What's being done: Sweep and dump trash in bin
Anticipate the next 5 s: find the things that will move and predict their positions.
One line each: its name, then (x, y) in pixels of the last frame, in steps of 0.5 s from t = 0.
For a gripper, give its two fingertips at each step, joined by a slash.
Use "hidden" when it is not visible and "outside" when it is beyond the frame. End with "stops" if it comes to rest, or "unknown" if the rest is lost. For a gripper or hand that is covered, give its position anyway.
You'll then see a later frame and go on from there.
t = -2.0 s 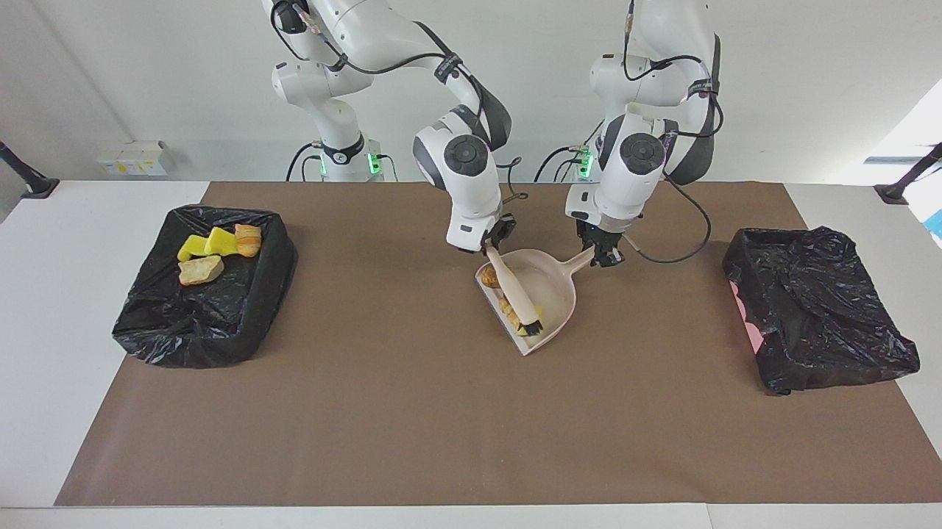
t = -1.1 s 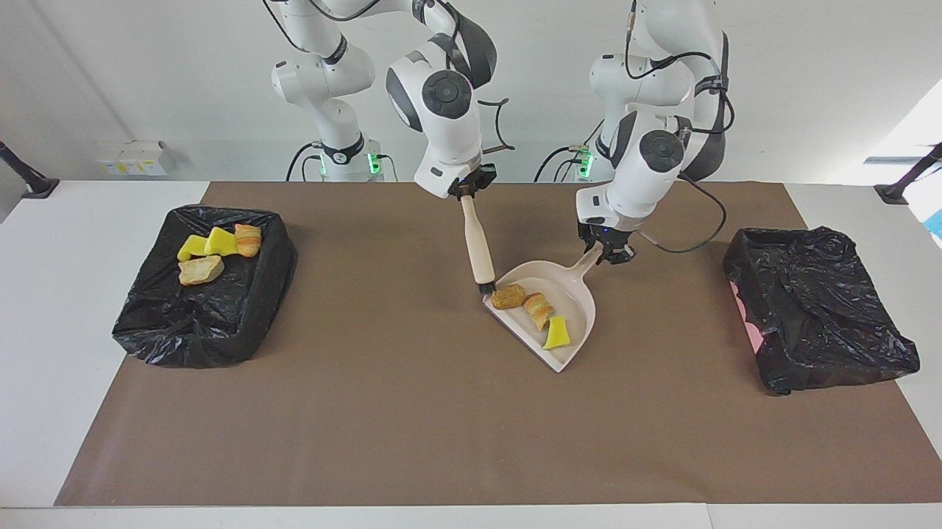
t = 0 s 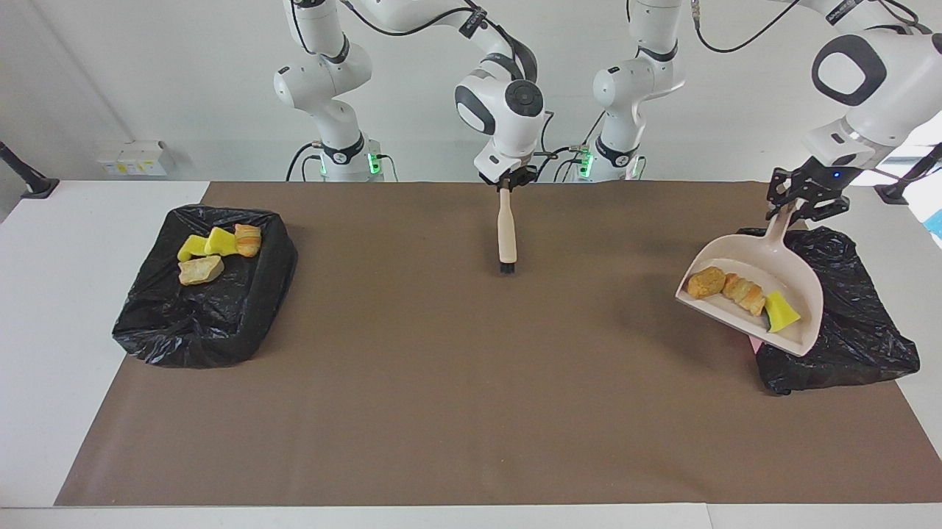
beige dustpan: (755, 285) (812, 277) (870, 283) (874, 270) (889, 254) (832, 267) (749, 280) (653, 291) (549, 314) (488, 335) (482, 340)
brown bread roll: (706, 282) (759, 269) (814, 272) (784, 263) (782, 263) hidden (782, 263) stops
golden croissant piece: (745, 294) (799, 283) (853, 288) (812, 284) (810, 286) hidden (810, 287) stops
yellow sponge wedge: (780, 312) (836, 301) (890, 306) (835, 300) (843, 311) stops
robot's left gripper: (775, 217)/(790, 224) (844, 212)/(861, 220) (933, 213)/outside outside outside (915, 201)/(930, 213) (808, 207)/(826, 217) (650, 216)/(665, 223) (543, 243)/(557, 247) (486, 272)/(500, 275) (482, 281)/(496, 283)
robot's right gripper: (500, 190)/(510, 191) (492, 195)/(507, 195) (471, 185)/(508, 189) (447, 181)/(488, 184) (403, 194)/(447, 194) (306, 196)/(355, 196) (231, 188)/(285, 188) (182, 184)/(236, 186) (179, 183)/(233, 186) (177, 183)/(230, 189) (187, 185)/(241, 189)

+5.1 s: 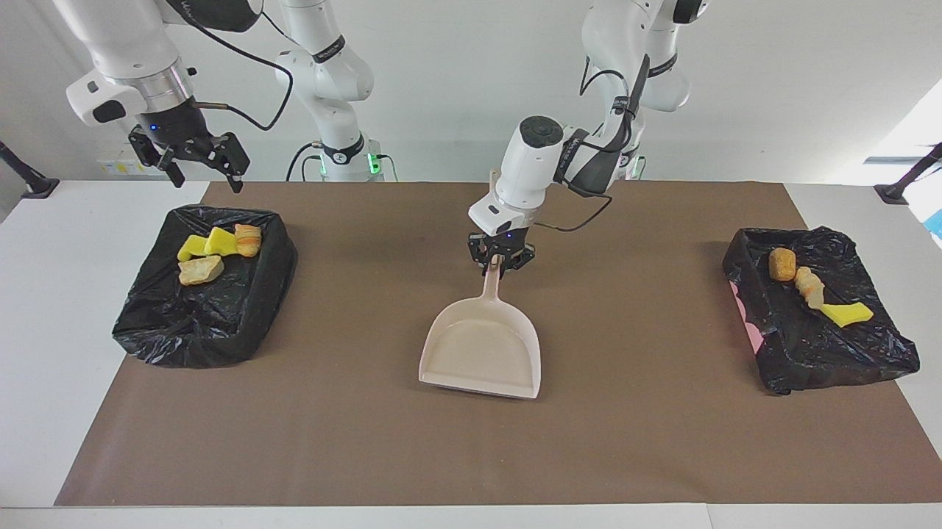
robot's left gripper: (481, 284)/(494, 287) (479, 287)/(493, 289) (471, 285)/(508, 289) (524, 275)/(566, 274) (605, 246)/(649, 248) (659, 226)/(704, 231) (698, 218)/(742, 222) (725, 196)/(774, 198) (741, 169)/(794, 172) (735, 165)/(786, 169) (729, 163)/(780, 167)

